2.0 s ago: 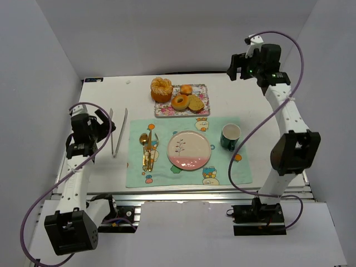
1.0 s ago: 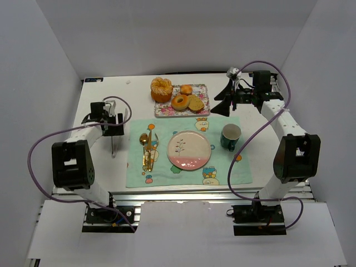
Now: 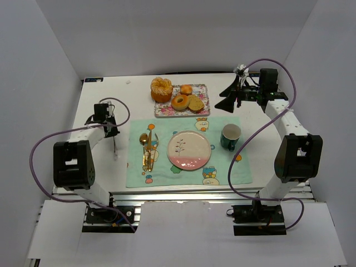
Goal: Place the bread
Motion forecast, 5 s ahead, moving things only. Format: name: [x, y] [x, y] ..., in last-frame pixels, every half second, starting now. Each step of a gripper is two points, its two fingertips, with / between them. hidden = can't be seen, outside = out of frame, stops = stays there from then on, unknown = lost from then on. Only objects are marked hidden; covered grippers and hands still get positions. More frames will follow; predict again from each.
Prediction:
metal tongs: [113, 132] [142, 109] [154, 110] [165, 111] [168, 111] [170, 111] [170, 112] [164, 119] [168, 151] [169, 153] [170, 140]
golden bagel: [180, 102] [180, 102] [180, 102] [180, 102] [180, 102] [181, 101] [182, 101] [182, 103] [192, 144] [193, 149] [192, 149]
robot's left gripper: [115, 132]/[115, 132] [140, 115]/[148, 109] [152, 116]/[158, 108] [163, 117]/[169, 109] [166, 119]/[171, 111] [169, 116]/[172, 109] [170, 116]/[172, 112] [166, 122]/[168, 118] [168, 156]/[172, 153] [167, 160]/[173, 155] [167, 147]/[175, 143]
robot's right gripper: [215, 106]/[219, 95] [215, 105]/[220, 95] [217, 106]/[222, 96] [220, 104]/[225, 95] [222, 104]/[227, 95] [222, 104]/[227, 94] [222, 105]/[227, 95] [222, 105]/[227, 94] [222, 106]/[227, 96] stops

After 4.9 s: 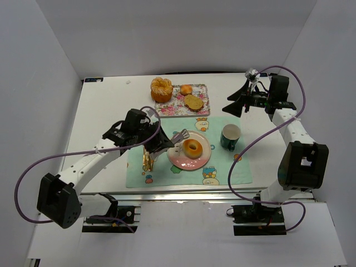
metal tongs: [170, 143] [172, 118] [177, 111] [179, 110] [179, 110] [179, 109] [170, 121] [170, 141] [170, 150] [169, 153] [167, 151]
slice of bread: [194, 102] [194, 102] [194, 102] [194, 102] [196, 101] [196, 98] [194, 106] [197, 130] [197, 142] [196, 144] [195, 145]
robot's left gripper: [167, 149]/[174, 145] [170, 124]/[177, 118] [175, 116]/[180, 110] [177, 116]/[181, 110] [180, 113]/[182, 109] [180, 112]/[182, 108] [172, 123]/[173, 120] [173, 148]/[175, 145] [171, 154]/[173, 151] [168, 158]/[173, 154] [166, 158]/[172, 152]

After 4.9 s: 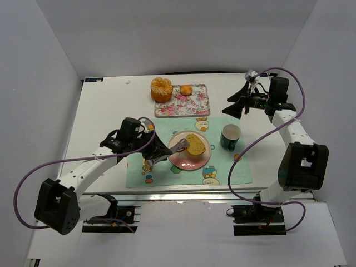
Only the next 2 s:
metal tongs: [168, 152] [163, 147] [146, 128] [127, 123] [114, 132]
robot's left gripper: [167, 158]/[172, 153] [162, 155]/[167, 150] [152, 129]/[155, 126] [115, 126]/[119, 126] [112, 133]/[117, 133]

